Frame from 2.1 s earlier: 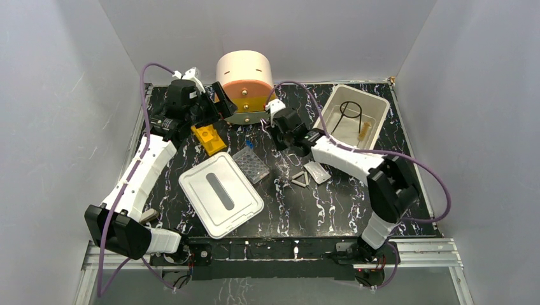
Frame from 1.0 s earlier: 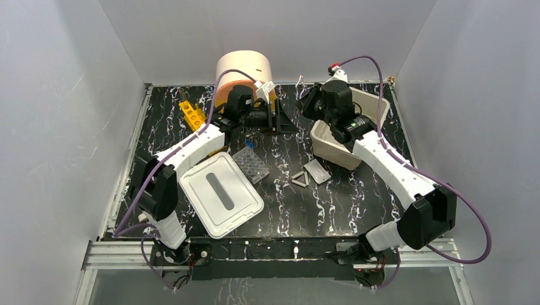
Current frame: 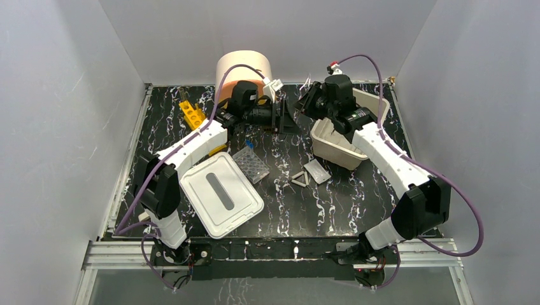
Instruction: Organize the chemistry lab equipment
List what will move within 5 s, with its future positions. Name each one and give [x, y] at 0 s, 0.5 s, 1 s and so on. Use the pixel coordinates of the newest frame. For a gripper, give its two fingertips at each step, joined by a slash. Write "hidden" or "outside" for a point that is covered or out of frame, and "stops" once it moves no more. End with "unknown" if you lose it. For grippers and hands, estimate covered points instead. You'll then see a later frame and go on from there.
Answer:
metal crucible tongs: [300, 96] [297, 114] [294, 116] [291, 119] [285, 121] [285, 120] [285, 120] [285, 119] [287, 120] [291, 123] [293, 122]
robot's left gripper: [293, 133]/[302, 132] [281, 133]/[298, 135] [266, 129]/[287, 131] [247, 126]/[270, 125] [235, 125]/[259, 123] [230, 127]/[254, 124] [229, 127]/[254, 124] [229, 127]/[253, 125] [229, 127]/[253, 125] [233, 128]/[256, 126] [247, 129]/[267, 124]
robot's right gripper: [295, 105]/[298, 107] [349, 96]/[349, 96] [341, 96]/[346, 97] [295, 95]/[305, 99] [292, 108]/[302, 114] [292, 119]/[303, 124] [289, 116]/[299, 120] [286, 107]/[297, 112] [293, 115]/[295, 116] stops

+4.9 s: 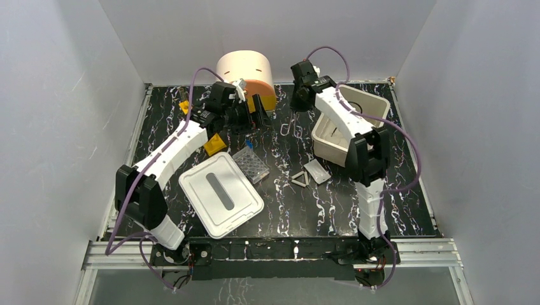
metal crucible tongs: [292, 122] [298, 121] [297, 128] [296, 125] [303, 122] [342, 121] [356, 136] [355, 140] [355, 141] [358, 139] [360, 137]
robot's left gripper: [253, 131]/[273, 124] [279, 137]/[292, 129] [291, 137]/[292, 136] [292, 135]/[292, 135] [288, 136]/[298, 131] [274, 129]/[291, 126] [268, 132]/[286, 131] [264, 133]/[283, 132] [264, 133]/[283, 132] [263, 132]/[282, 131] [254, 127]/[275, 125]
robot's right gripper: [295, 110]/[296, 110] [300, 109]/[301, 109] [295, 115]/[296, 116] [291, 121]/[296, 124] [297, 117]/[299, 118] [350, 106]/[353, 107] [362, 126]/[365, 127] [359, 135]/[362, 136] [356, 141]/[358, 141] [353, 133]/[362, 136] [347, 109]/[360, 112]

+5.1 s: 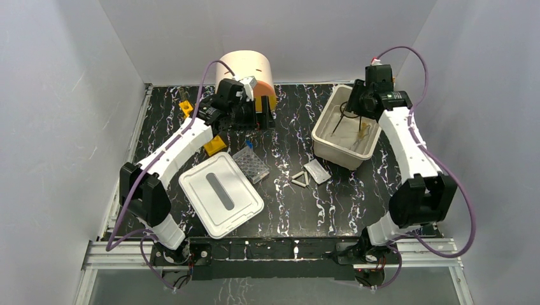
clay triangle: [301, 179] [301, 179] [301, 179] [301, 179] [300, 179] [299, 179] hidden hidden hidden hidden [344, 139]
robot's left gripper: [254, 127]/[275, 126] [219, 115]/[241, 107] [209, 127]/[228, 117] [205, 128]/[224, 117] [205, 129]/[224, 118] [205, 130]/[225, 119] [204, 130]/[224, 118] [203, 129]/[224, 117] [207, 130]/[227, 118] stops
robot's right gripper: [347, 109]/[360, 113] [288, 151]/[300, 147] [293, 185]/[300, 180] [293, 185]/[299, 180] [291, 182]/[297, 176] [292, 182]/[294, 180] [289, 175]/[289, 174] [288, 114]/[288, 114] [345, 100]/[346, 100] [347, 132]/[348, 132] [337, 135]/[338, 135]

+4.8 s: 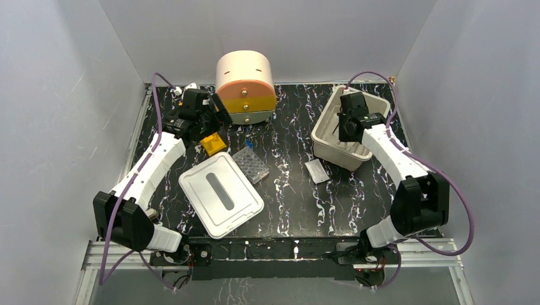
robot's right gripper: [346, 138]/[346, 138] [335, 133]/[336, 133] [338, 133]/[339, 133] [344, 129]/[344, 129] [347, 132]/[348, 132] [340, 130]/[353, 131] [308, 130]/[324, 127] [311, 171]/[325, 165] [311, 180]/[322, 172] [319, 182]/[324, 175] [320, 178]/[320, 178]

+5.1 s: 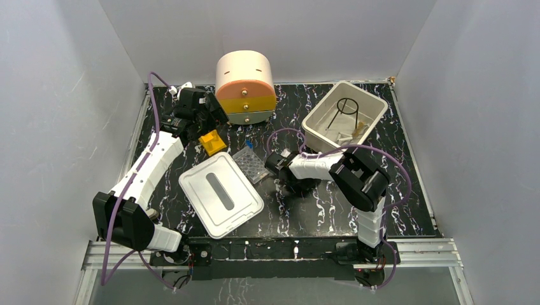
small white packet: hidden [310, 169] [310, 166] [310, 166] [309, 165] [299, 162] [296, 153] hidden hidden [334, 134] [337, 133]
robot's left gripper: [204, 130]/[225, 118] [206, 130]/[227, 117] [223, 130]/[243, 118] [224, 131]/[243, 118] [223, 131]/[243, 118] [223, 133]/[243, 121] [221, 133]/[241, 121] [218, 133]/[239, 121] [217, 132]/[238, 120] [212, 132]/[233, 120] [202, 140]/[224, 126]
robot's right gripper: [320, 178]/[320, 178] [305, 163]/[305, 163] [300, 157]/[302, 156] [296, 173]/[314, 165] [296, 173]/[307, 168] [298, 170]/[298, 170] [295, 156]/[295, 156] [307, 116]/[307, 116] [325, 129]/[325, 129] [319, 128]/[325, 128] [314, 114]/[326, 114]

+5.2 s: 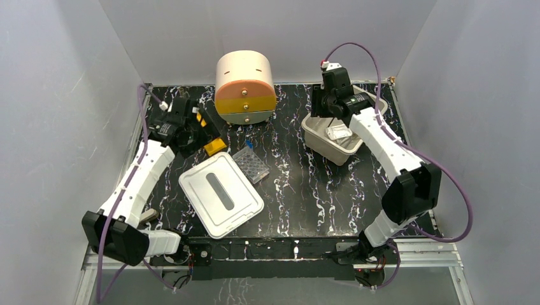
white lid with grey handle: [221, 194] [221, 194] [221, 194] [221, 194] [221, 192] [219, 184] [222, 177] [225, 171] [233, 156] [280, 122] [321, 94]
robot's left gripper: [197, 150]/[217, 136] [188, 198]/[202, 188] [192, 204]/[199, 198] [190, 209]/[197, 203] [193, 207]/[195, 205] [193, 198]/[194, 197] [197, 195]/[199, 193] [200, 188]/[201, 186] [200, 172]/[208, 166] [204, 145]/[224, 132] [217, 137]/[236, 126]
robot's right gripper: [312, 111]/[324, 111] [287, 123]/[299, 121] [288, 125]/[300, 124] [288, 125]/[300, 124] [288, 126]/[300, 125] [284, 129]/[297, 127] [255, 151]/[270, 146] [234, 154]/[246, 151] [241, 138]/[244, 138] [286, 102]/[288, 103] [326, 86]/[328, 88]

